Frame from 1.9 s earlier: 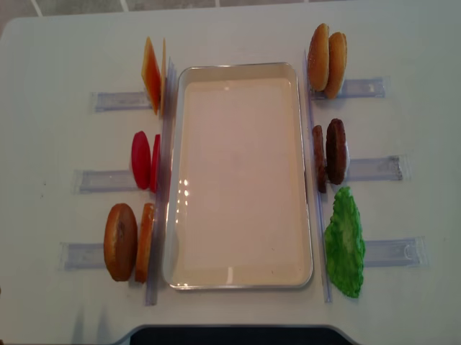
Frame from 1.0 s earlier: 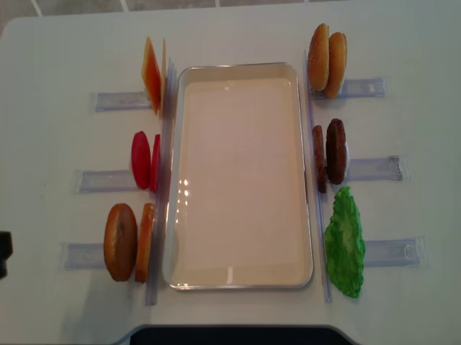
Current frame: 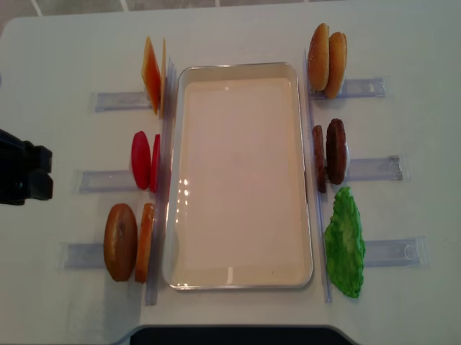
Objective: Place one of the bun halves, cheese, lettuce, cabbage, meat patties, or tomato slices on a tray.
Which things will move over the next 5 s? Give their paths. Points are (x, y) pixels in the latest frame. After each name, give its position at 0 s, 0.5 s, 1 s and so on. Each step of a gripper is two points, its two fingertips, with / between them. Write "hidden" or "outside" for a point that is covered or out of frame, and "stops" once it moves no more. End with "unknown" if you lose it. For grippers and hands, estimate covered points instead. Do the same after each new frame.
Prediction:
bun half with pale cut face: (145, 243) (145, 243) (145, 243) (145, 243) (145, 243) (145, 243) (145, 243) (145, 243) (142, 244) (138, 246) (146, 212)
black robot gripper: (52, 185)/(47, 191) (87, 185)/(82, 191) (124, 201)/(113, 208) (152, 221)/(133, 230) (159, 223)/(139, 230) (170, 228)/(141, 225) (170, 237)/(130, 232) (170, 240)/(130, 234) (160, 243)/(130, 238) (145, 246)/(132, 243) (150, 212)/(138, 209)

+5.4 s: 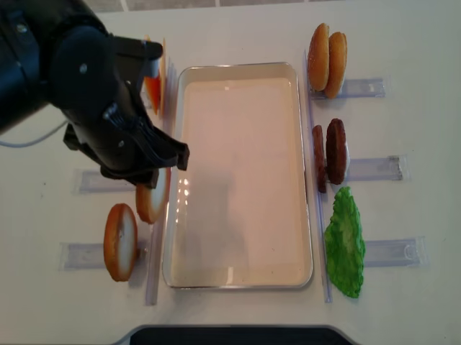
bun half with pale cut face: (153, 183) (149, 172) (192, 158) (235, 144) (242, 159) (253, 177) (253, 186) (252, 186) (252, 185) (254, 191) (254, 196)
black robot gripper: (155, 184)/(143, 181) (150, 173)/(139, 171) (190, 159)/(180, 160) (229, 144)/(220, 150) (233, 161)/(225, 167) (245, 179)/(236, 185) (247, 187)/(238, 192) (244, 186)/(236, 192) (245, 187)/(237, 192) (247, 192)/(238, 198) (248, 197)/(239, 203)

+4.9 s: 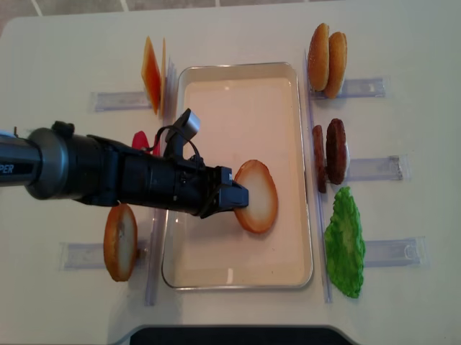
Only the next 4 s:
bun half with pale cut face: (255, 196) (253, 196) (247, 206) stops
black robot gripper: (249, 197)/(240, 203) (248, 196)/(235, 205) (240, 191)/(222, 205) (202, 166)/(189, 174) (114, 180)/(94, 187) (63, 167)/(49, 172) (31, 189)/(24, 195) (14, 277)/(9, 304) outside

